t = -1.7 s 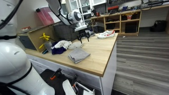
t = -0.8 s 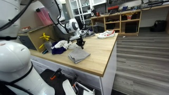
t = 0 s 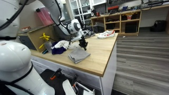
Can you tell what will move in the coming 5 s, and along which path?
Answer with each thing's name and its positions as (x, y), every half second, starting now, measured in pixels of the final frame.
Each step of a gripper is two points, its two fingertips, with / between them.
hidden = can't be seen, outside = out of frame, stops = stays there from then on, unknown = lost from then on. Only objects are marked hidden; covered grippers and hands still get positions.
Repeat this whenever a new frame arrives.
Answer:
gray folded cloth: (79, 55) (79, 55) (79, 55) (79, 55) (84, 52) (89, 50) (92, 49) stops
gripper: (86, 50)/(86, 50) (84, 47)/(84, 47) (83, 51)/(83, 51) (84, 53)/(84, 53) (88, 50)/(88, 50) (94, 48)/(93, 48) (97, 47)/(97, 47) (94, 46)/(93, 46) (94, 40)/(88, 41) (98, 40)/(91, 41) (100, 44)/(93, 43)

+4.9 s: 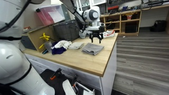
gripper: (100, 43)/(93, 43) (103, 46)/(95, 45) (103, 49)/(96, 47) (103, 50)/(96, 48) (103, 52)/(96, 50) (102, 52)/(96, 50) (97, 51)/(95, 50) (97, 46)/(96, 46) (94, 43)/(93, 44) (91, 47)/(90, 48) (92, 49)/(91, 50)

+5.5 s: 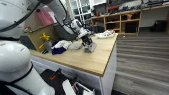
gray folded cloth: (90, 47) (90, 47) (90, 46) (90, 46) (90, 46) (90, 46) (90, 46) (89, 46) (89, 46) (89, 46) (86, 46)
gripper: (90, 47)/(90, 48) (90, 48)/(89, 48) (91, 46)/(89, 47) (92, 39)/(86, 41) (92, 36)/(87, 38) (97, 37)/(96, 38) (98, 44)/(98, 44) (95, 44)/(95, 44) (93, 43)/(93, 43) (90, 46)/(90, 46) (85, 45)/(85, 45)

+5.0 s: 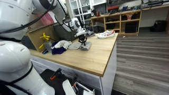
gripper: (85, 45)/(85, 45) (83, 43)/(83, 43) (84, 46)/(84, 46) (81, 43)/(81, 43) (84, 39)/(84, 39) (87, 42)/(87, 42) (87, 46)/(87, 46) (86, 46)/(86, 46) (83, 46)/(83, 46) (83, 46)/(83, 46) (81, 47)/(81, 47)

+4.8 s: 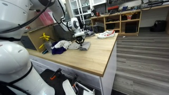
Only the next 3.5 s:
gray folded cloth: (85, 46) (85, 47) (86, 48) stops
gripper: (82, 46)/(82, 46) (81, 47)/(81, 47) (83, 50)/(83, 50) (81, 50)/(81, 50) (80, 40)/(79, 40) (81, 35)/(77, 36) (83, 29)/(76, 31) (81, 25)/(74, 27)

